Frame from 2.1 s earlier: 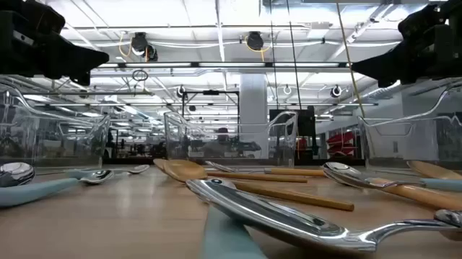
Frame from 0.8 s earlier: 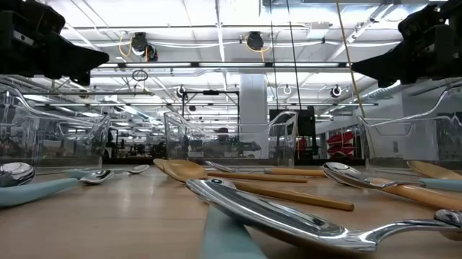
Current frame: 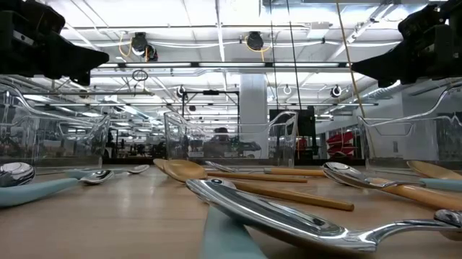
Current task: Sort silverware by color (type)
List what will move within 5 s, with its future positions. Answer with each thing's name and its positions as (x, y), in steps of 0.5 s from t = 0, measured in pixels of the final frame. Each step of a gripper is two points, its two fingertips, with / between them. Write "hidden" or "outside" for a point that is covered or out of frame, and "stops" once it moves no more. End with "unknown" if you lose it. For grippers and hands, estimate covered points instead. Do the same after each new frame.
robot's left gripper: (108, 59)/(108, 59) (108, 59)/(108, 59) (108, 59)/(108, 59) (108, 59)/(108, 59) (108, 59)/(108, 59) (108, 58)/(108, 58) (108, 59)/(108, 59) (108, 59)/(108, 59) (108, 40)/(108, 40) (112, 10)/(112, 10) (129, 20)/(129, 20)
robot's right gripper: (355, 60)/(355, 61) (355, 60)/(355, 61) (355, 59)/(355, 60) (357, 65)/(357, 65) (355, 38)/(355, 38) outside outside (314, 24)/(314, 24) (306, 100)/(306, 100) (274, 116)/(273, 116) (245, 115)/(245, 116)

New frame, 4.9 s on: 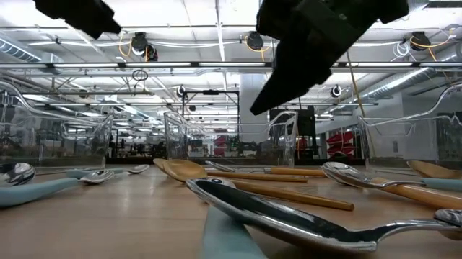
slim wooden spoon: (228, 174) (228, 174) (228, 174) (224, 173) (219, 137) (244, 76) (260, 44) (270, 28) (326, 28) (380, 33) (409, 60)
robot's left gripper: (123, 27)/(123, 27) (122, 11)/(122, 11) (114, 8)/(114, 8) (117, 3)/(117, 3) (117, 2)/(117, 2) (117, 1)/(117, 1) outside outside outside outside (128, 0)/(128, 0)
robot's right gripper: (249, 109)/(249, 110) (233, 151)/(235, 151) (226, 178)/(229, 175) (228, 182)/(229, 182) (216, 135)/(217, 135) (246, 68)/(246, 69) (262, 42)/(263, 42) (269, 29)/(269, 30) (321, 25)/(321, 25) (384, 35)/(385, 35) (411, 59)/(411, 59)

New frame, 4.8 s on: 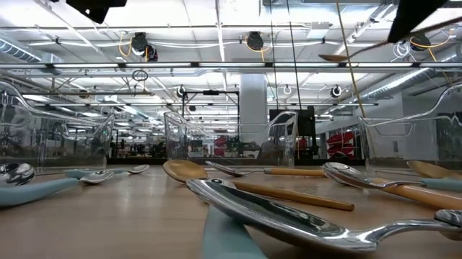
slim wooden spoon: (396, 40) (430, 90) (433, 115) (437, 140) (440, 165) (434, 169) stops
robot's left gripper: outside outside (137, 7)/(137, 7) (137, 7)/(137, 7) (139, 2)/(139, 2) (139, 2)/(139, 2) outside (155, 23)/(155, 23) (129, 21)/(129, 21) (127, 22)/(127, 22) (136, 42)/(136, 41)
robot's right gripper: (394, 42)/(394, 42) (434, 86)/(435, 85) (444, 122)/(444, 121) (447, 134)/(448, 134) (457, 145)/(460, 143) (430, 115)/(435, 113) (336, 39)/(338, 46) (244, 80)/(249, 83) (209, 148)/(220, 146) (207, 170)/(220, 165) (203, 192)/(216, 186)

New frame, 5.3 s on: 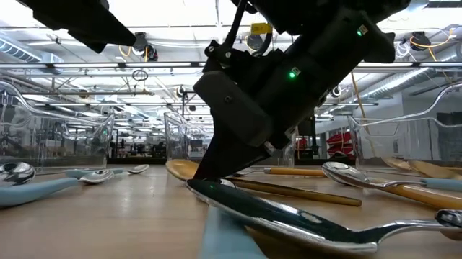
wooden spoon: (253, 185) (240, 180) (229, 133) (270, 95) (323, 59) (377, 22) (396, 60) (415, 98) (426, 128) (429, 145) (431, 159)
robot's left gripper: (136, 42)/(136, 41) (135, 41)/(134, 41) (136, 36)/(136, 36) (139, 30)/(139, 30) (140, 26)/(140, 26) (140, 26)/(140, 26) (141, 25)/(140, 25) (147, 30)/(147, 30) stops
robot's right gripper: (206, 193)/(212, 191) (192, 180)/(193, 180) (181, 137)/(181, 137) (234, 58)/(235, 58) (302, 29)/(303, 29) (351, 36)/(351, 36) (382, 63)/(383, 62) (397, 108)/(398, 108) (400, 131)/(400, 131) (403, 143)/(404, 142) (407, 153)/(407, 152)

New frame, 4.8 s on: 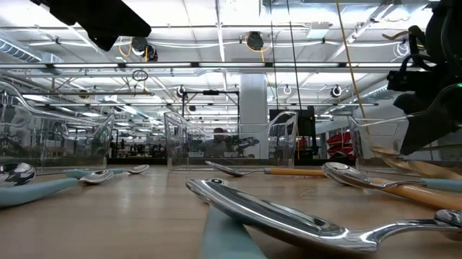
wooden spoon: (431, 158) (431, 162) (431, 166) (432, 170) stops
robot's left gripper: (150, 31)/(150, 31) (150, 31)/(150, 31) (150, 31)/(150, 31) (150, 31)/(150, 31) (151, 31)/(150, 31) (151, 37)/(148, 30) (109, 9)/outside outside outside outside outside
robot's right gripper: (406, 149)/(406, 149) (407, 153)/(408, 153) (407, 154)/(409, 153) (406, 150)/(408, 149) (405, 149)/(408, 148) (405, 143)/(412, 142) (401, 121)/(408, 124) (362, 49)/(363, 61) outside/(364, 19) outside outside

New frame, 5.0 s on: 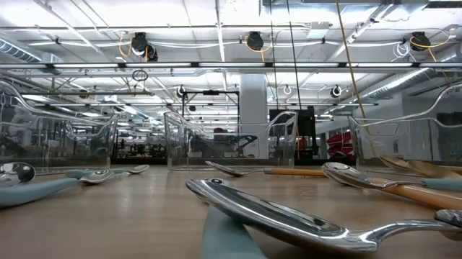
wooden spoon: hidden hidden hidden hidden hidden hidden hidden hidden (28, 23) (35, 12) (35, 7)

